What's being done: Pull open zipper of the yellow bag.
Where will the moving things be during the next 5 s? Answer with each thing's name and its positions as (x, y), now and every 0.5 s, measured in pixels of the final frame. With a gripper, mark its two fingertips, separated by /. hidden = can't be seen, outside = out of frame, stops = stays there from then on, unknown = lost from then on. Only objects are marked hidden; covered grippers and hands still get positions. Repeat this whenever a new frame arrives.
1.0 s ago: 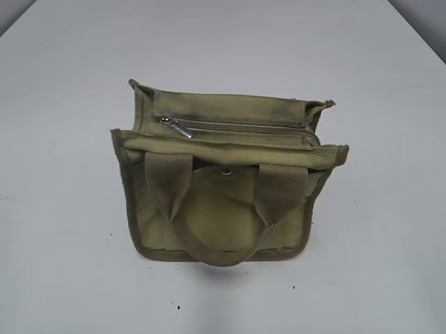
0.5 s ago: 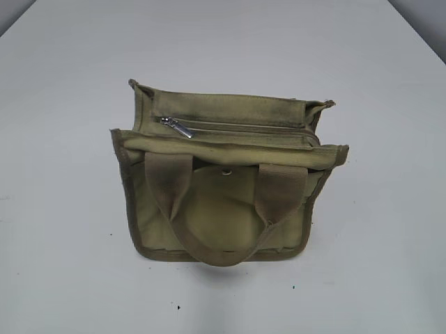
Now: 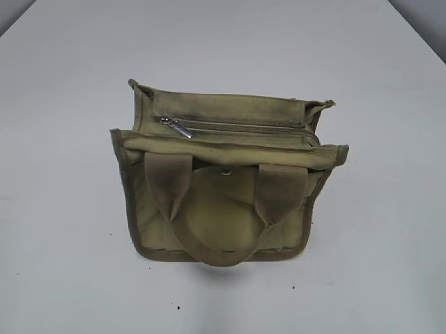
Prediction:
robot's left gripper: outside outside (19, 82)/(33, 68) (146, 105)/(162, 88) (165, 116)/(178, 101) (180, 83)/(182, 82) (181, 84)/(182, 83) (181, 86)/(183, 85) (183, 86)/(184, 85) (185, 83)/(187, 81) (185, 81)/(187, 80)
robot's right gripper: outside outside outside (304, 113)/(329, 74) (189, 104)/(206, 71) (177, 111)/(190, 84) (174, 106)/(187, 82) (174, 130)/(184, 110) (187, 134)/(187, 134) (306, 145)/(306, 144) (363, 168)/(363, 168)

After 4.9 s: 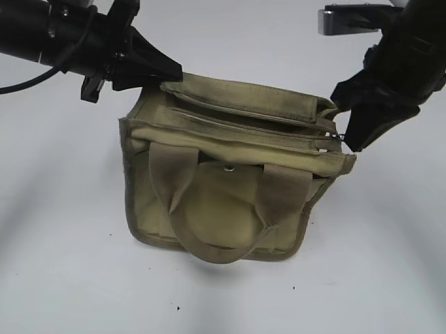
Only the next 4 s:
olive-yellow canvas bag: (229, 167) (221, 169) stops
robot's left gripper: (185, 81)/(187, 80) (172, 87)/(180, 78) outside/(21, 63) outside outside stops
robot's right gripper: (353, 153)/(354, 153) (359, 153)/(376, 148) (443, 190)/outside outside outside outside outside outside outside

